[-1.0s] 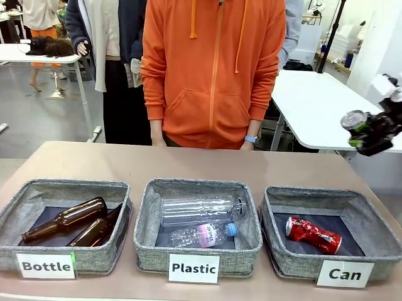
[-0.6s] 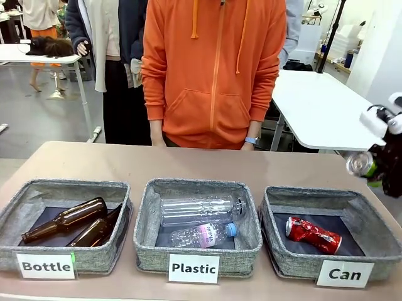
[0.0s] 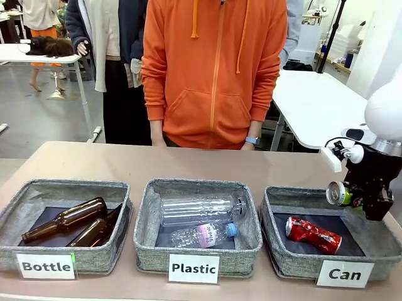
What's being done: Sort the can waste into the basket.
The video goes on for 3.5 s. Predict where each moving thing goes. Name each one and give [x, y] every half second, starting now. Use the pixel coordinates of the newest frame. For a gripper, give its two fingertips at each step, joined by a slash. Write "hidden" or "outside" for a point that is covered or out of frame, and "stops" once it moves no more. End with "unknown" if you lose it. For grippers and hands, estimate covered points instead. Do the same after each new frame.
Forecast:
black and green Pepsi can: [351, 195] [349, 206] [346, 217] [344, 226] stops
robot's right gripper: [355, 216]/[355, 216] [349, 204]/[362, 220] [348, 199]/[365, 221] [331, 183]/[343, 201] [313, 169]/[324, 159] [314, 156]/[323, 127] [312, 161]/[319, 133] [313, 161]/[320, 132]

